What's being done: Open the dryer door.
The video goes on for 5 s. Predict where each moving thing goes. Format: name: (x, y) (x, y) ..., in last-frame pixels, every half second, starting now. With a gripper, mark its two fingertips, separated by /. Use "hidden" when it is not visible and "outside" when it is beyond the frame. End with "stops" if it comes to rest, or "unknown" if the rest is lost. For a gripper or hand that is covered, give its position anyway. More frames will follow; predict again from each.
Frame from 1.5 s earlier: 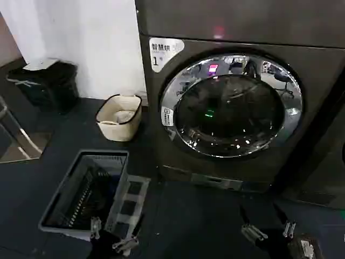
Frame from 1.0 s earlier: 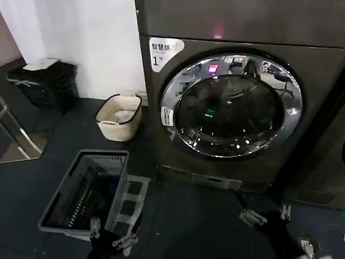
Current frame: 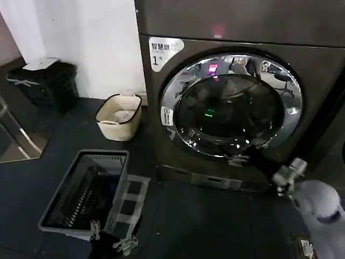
round chrome-rimmed dryer door: (231, 106) (231, 106) (231, 106) (231, 107) (231, 109) (231, 112) (232, 122) (237, 134) (242, 142) (244, 145) (256, 156)
left gripper: (102, 206)/(141, 217) (102, 206)/(141, 218) (102, 207)/(141, 218) (101, 205)/(140, 216) (99, 202)/(138, 212) (100, 194)/(136, 204) (112, 169)/(137, 180) (130, 148)/(149, 157) (159, 135)/(175, 147) (192, 135)/(202, 150) (219, 148)/(231, 167)
right gripper: (217, 146)/(244, 131) (196, 140)/(220, 123) (175, 134)/(196, 114) (164, 134)/(183, 113) (159, 139)/(177, 116) (159, 150)/(173, 123) (175, 184)/(179, 146) (186, 206)/(188, 160) (213, 212)/(214, 172) (271, 195)/(280, 164) outside

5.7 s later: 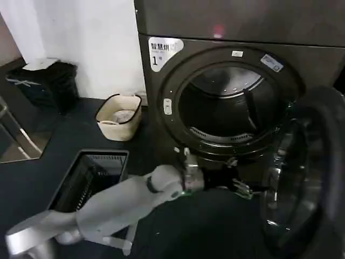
round chrome-rimmed dryer door: (307, 173) (325, 173) (333, 170) (337, 162) (334, 155) stops
left gripper: (254, 160)/(270, 188) (284, 168)/(300, 198) (299, 152)/(321, 181) (300, 152)/(325, 180) (302, 155)/(328, 182) (305, 154)/(332, 182) (298, 152)/(323, 179) (269, 151)/(288, 174) (225, 150)/(240, 174) (174, 162)/(187, 187) (125, 185)/(134, 211)

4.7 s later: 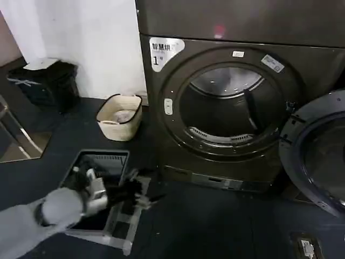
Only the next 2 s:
left gripper: (154, 170)/(166, 195) (106, 195)/(112, 222) (80, 206)/(83, 234) (58, 200)/(63, 227) (53, 195)/(58, 222)

